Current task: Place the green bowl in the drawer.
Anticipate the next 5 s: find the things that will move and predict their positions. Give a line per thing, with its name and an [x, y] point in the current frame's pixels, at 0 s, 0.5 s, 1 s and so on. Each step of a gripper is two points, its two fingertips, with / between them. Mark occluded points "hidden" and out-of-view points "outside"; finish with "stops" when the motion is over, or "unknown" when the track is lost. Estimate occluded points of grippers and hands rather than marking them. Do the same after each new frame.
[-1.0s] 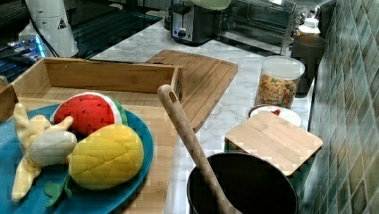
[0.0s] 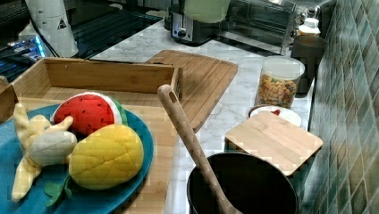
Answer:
green bowl: [207, 5] [162, 24] [117, 43] [110, 58] [111, 71] [107, 84] [103, 93] [98, 95] [95, 96] stops
black robot gripper: outside outside [72, 56]/[76, 53] [82, 67]/[87, 64] [84, 81]/[88, 78] [81, 93]/[86, 91] [77, 102]/[83, 100] [72, 104]/[80, 102] [62, 101]/[82, 100] [46, 93]/[90, 92] [46, 93]/[90, 92]

